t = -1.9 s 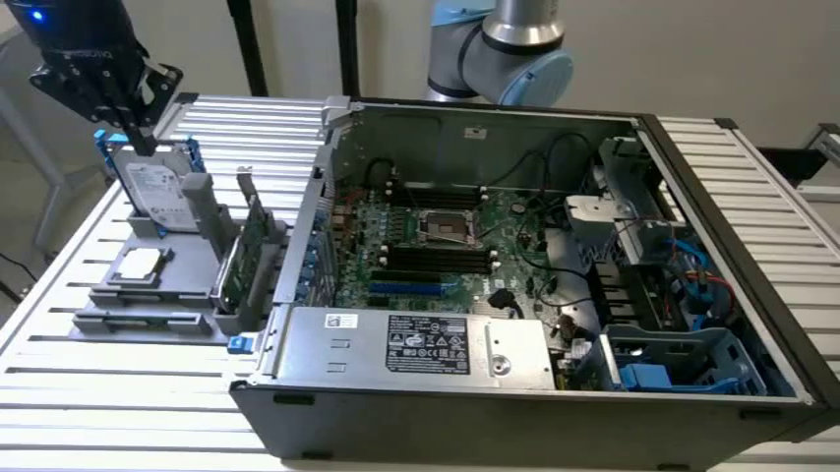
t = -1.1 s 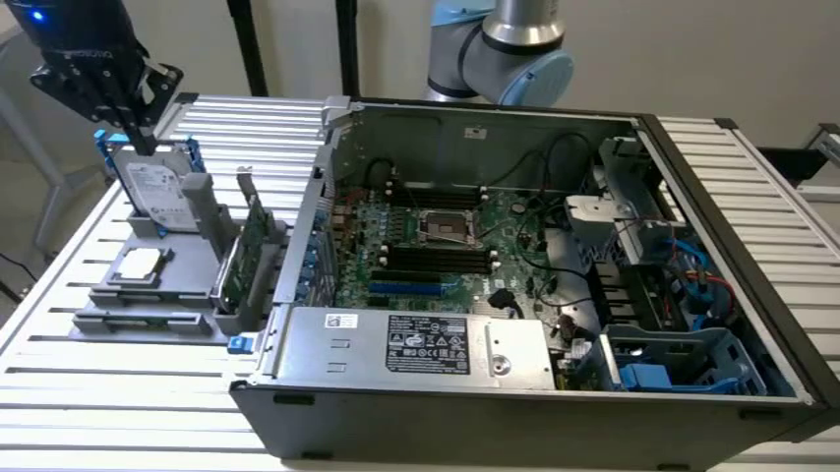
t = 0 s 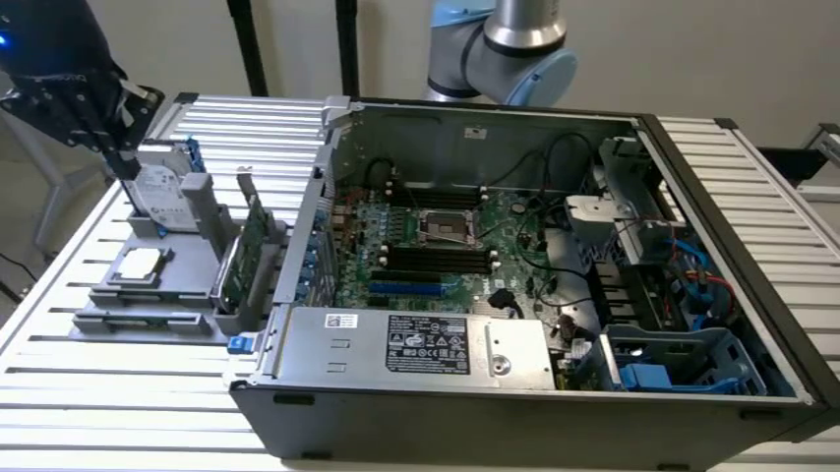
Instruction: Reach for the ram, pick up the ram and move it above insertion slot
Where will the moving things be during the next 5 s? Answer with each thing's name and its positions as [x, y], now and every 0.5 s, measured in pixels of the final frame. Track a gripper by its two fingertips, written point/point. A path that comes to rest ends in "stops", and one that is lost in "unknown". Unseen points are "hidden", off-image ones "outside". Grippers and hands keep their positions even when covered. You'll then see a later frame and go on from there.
gripper: [138, 170]/[138, 170] [127, 188]/[126, 188] [116, 208]/[115, 208] [105, 224]/[104, 224] [97, 231]/[97, 231] stops

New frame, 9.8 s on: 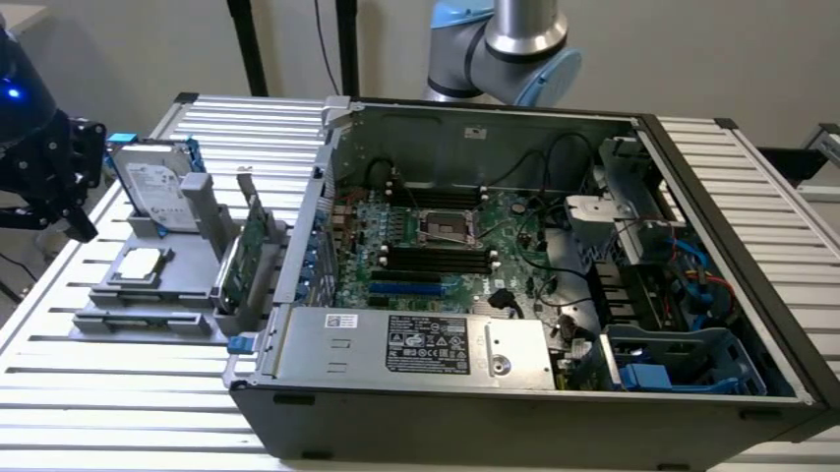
gripper: [87, 238]/[87, 239] [92, 239]/[91, 240] [96, 240]/[96, 240] [98, 240]/[98, 240] [100, 240]/[100, 240] [102, 236]/[97, 245] [107, 231]/[94, 253] [112, 234]/[97, 261] [116, 240]/[101, 267] [120, 247]/[106, 273] [123, 252]/[110, 279]

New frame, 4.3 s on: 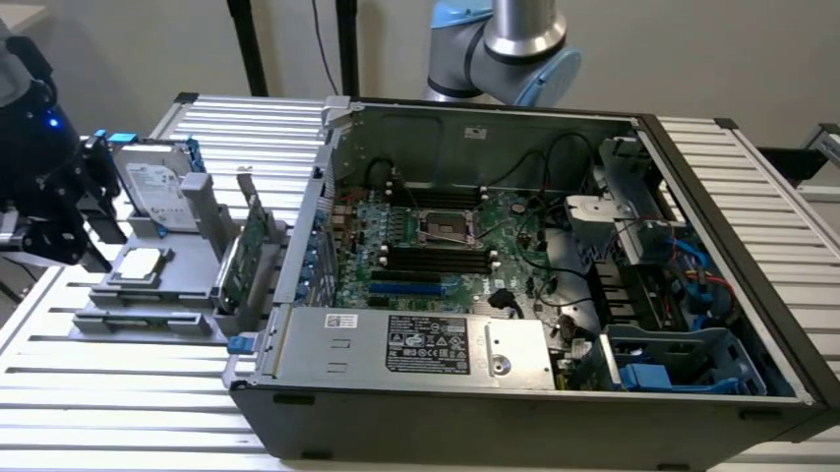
gripper: [118, 244]/[104, 271] [122, 250]/[108, 277] [126, 256]/[112, 283] [129, 262]/[116, 288] [133, 267]/[120, 294] [136, 272]/[124, 299] [139, 278]/[128, 304] [143, 282]/[131, 309] [146, 287]/[135, 313] [149, 292]/[138, 318] [151, 297]/[141, 322]

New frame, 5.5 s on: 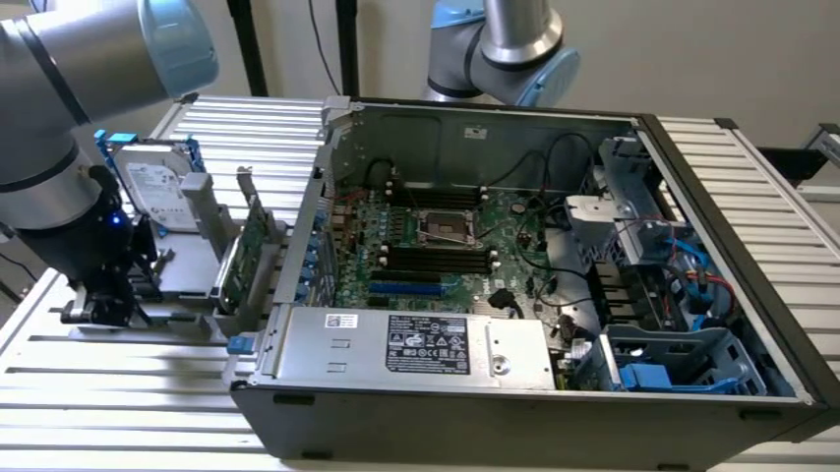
green RAM stick: [139, 321] [139, 321] [139, 321] [139, 321] [139, 321] [139, 321] [138, 319] [136, 317] [135, 314] [133, 312] [129, 303]
gripper: [154, 301]/[144, 327] [155, 304]/[145, 330] [155, 306]/[145, 332] [155, 308]/[145, 333] [155, 310]/[146, 333] [153, 316]/[148, 328] [152, 319]/[150, 324] [151, 320]/[150, 323] [151, 320]/[150, 323] [149, 317]/[148, 319] [143, 307]/[141, 310]

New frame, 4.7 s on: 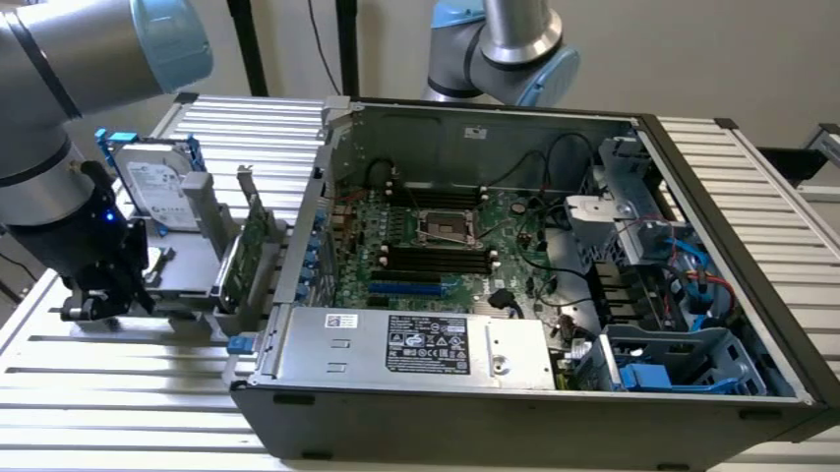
green RAM stick: [133, 311] [126, 299] [119, 286] [116, 274] [124, 260] [133, 246] [142, 232] [153, 219] [167, 208] [184, 201] [204, 197]
gripper: [147, 314]/[146, 316] [139, 303]/[138, 306] [131, 291]/[130, 294] [128, 278]/[127, 281] [136, 263]/[134, 266] [145, 248]/[144, 251] [158, 234]/[157, 237] [173, 222]/[172, 225] [189, 211]/[188, 214] [205, 202]/[204, 205] [226, 198]/[225, 201]

